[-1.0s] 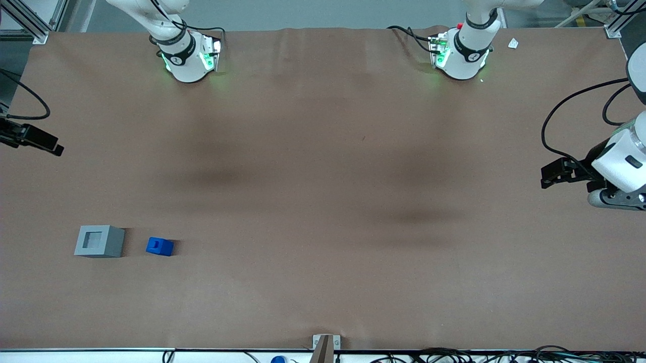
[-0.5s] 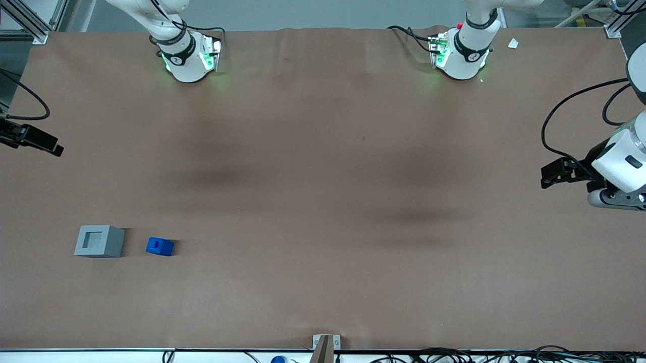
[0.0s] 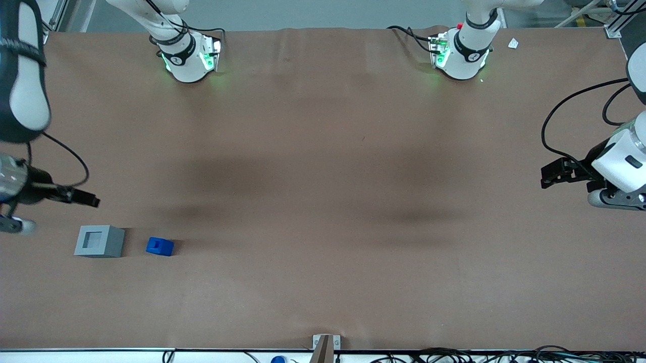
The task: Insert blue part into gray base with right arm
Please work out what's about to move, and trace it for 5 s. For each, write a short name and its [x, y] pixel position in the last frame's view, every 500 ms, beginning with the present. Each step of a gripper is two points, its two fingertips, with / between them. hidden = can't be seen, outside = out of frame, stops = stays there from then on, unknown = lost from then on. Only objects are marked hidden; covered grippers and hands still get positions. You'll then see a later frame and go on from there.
blue part: [159, 246] [159, 246] [159, 246] [159, 246] [159, 246] [124, 239] [86, 233] [84, 238] stops
left gripper: [99, 200]/[97, 207] [142, 230]/[141, 238] [161, 239]/[160, 247] [166, 241]/[165, 250] [168, 242]/[165, 250] [131, 235]/[129, 244] [92, 227]/[90, 235] [90, 232]/[88, 240] stops

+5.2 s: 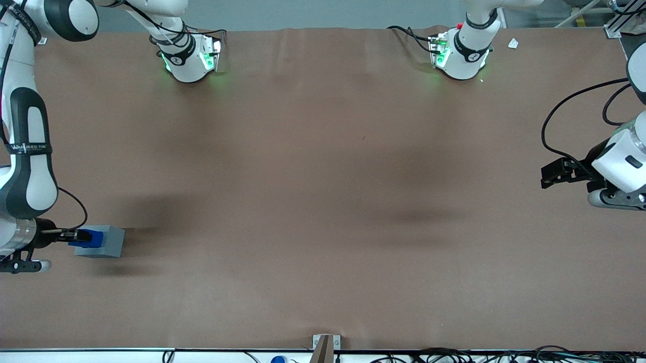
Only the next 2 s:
left gripper: [92, 234]/[90, 242] [90, 233]/[88, 241] [91, 234]/[89, 242] [81, 230]/[79, 237] [64, 221]/[62, 228]

